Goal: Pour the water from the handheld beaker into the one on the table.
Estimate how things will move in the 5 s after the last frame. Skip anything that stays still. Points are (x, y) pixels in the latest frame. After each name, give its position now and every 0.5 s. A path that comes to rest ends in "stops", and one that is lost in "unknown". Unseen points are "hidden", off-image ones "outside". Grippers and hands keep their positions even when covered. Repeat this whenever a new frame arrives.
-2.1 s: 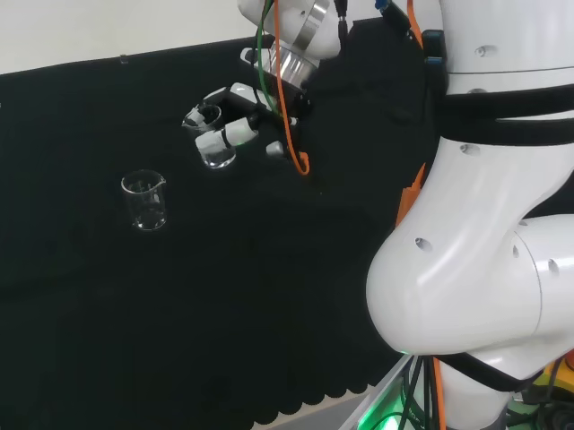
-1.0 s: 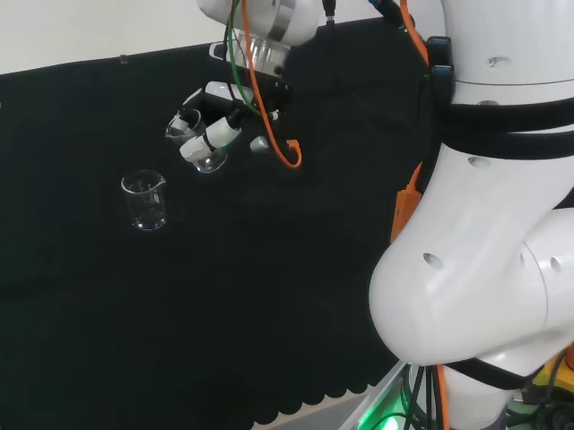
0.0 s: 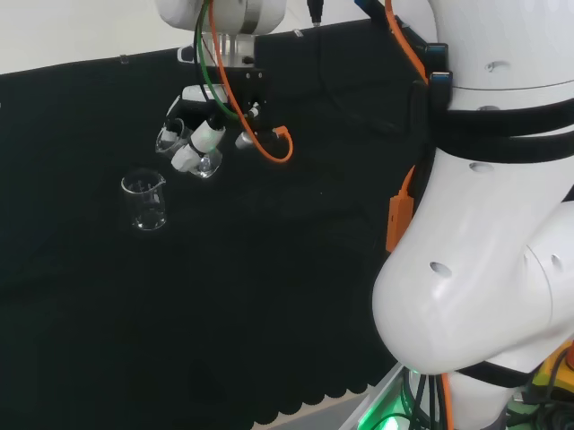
clear glass beaker: (188, 149) (183, 153) (177, 158) (176, 157) (177, 156) (179, 155) (181, 156) (180, 155) (177, 157) stops
robot's hand: (171, 151) (165, 160) (159, 163) (159, 162) (160, 162) (163, 163) (167, 164) (166, 165) stops

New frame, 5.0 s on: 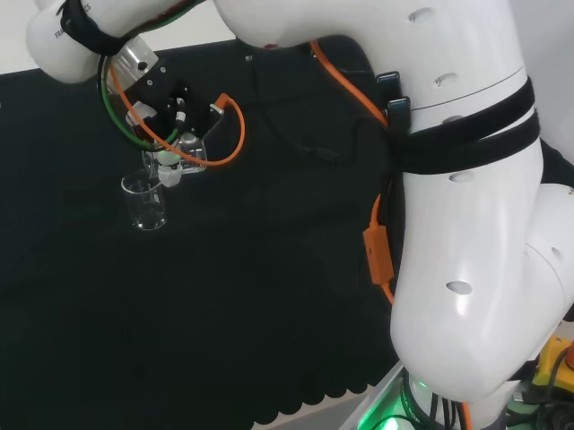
clear glass beaker: (174, 157) (173, 157) (172, 156) (171, 155) (171, 154) (171, 153) (170, 153) (164, 153) (161, 153) (158, 154) (157, 155)
robot's hand: (162, 166) (161, 167) (160, 167) (159, 166) (159, 165) (160, 164) (160, 163) (152, 163) (149, 163) stops

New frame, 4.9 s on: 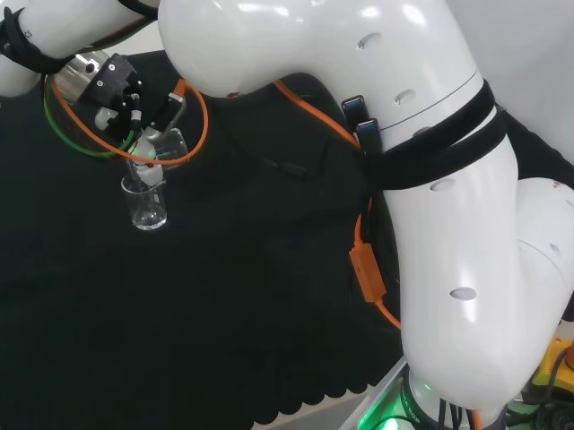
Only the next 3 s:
clear glass beaker: (157, 155) (156, 156) (155, 156) (157, 154) (162, 151) (167, 144) (173, 138)
robot's hand: (146, 164) (144, 165) (144, 164) (144, 163) (149, 161) (158, 159) (161, 149)

